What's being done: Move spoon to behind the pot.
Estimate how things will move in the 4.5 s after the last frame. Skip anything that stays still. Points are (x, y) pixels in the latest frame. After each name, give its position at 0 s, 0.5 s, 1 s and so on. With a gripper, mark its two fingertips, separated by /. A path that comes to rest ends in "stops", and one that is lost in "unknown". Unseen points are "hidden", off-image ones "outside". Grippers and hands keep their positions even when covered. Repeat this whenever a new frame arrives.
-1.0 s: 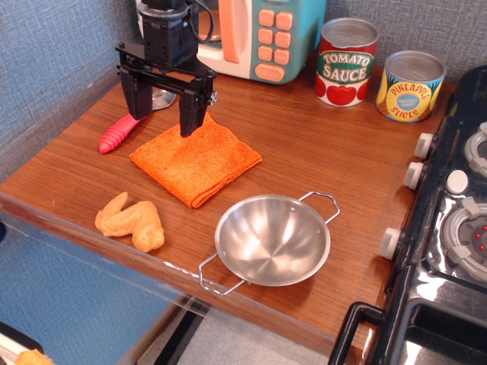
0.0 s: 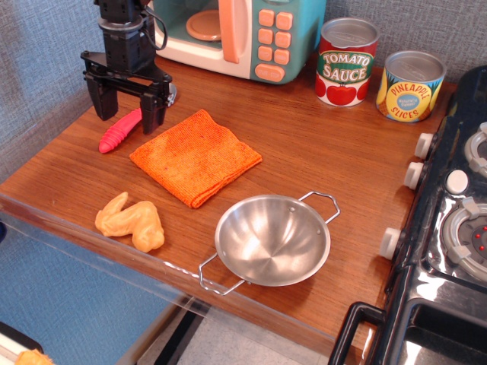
spoon with red handle: (138, 118) (138, 118) (133, 116) (159, 100) (186, 83) (254, 110) (312, 148) (314, 154) stops
black robot gripper: (107, 119)/(150, 133) (105, 129)/(142, 142) (104, 127)/(131, 137) (134, 109)/(160, 119) (163, 92)/(189, 102) (231, 121)/(256, 133) (288, 160)/(315, 173) (285, 159)/(321, 172) (269, 124)/(323, 144) (250, 119)/(304, 138)

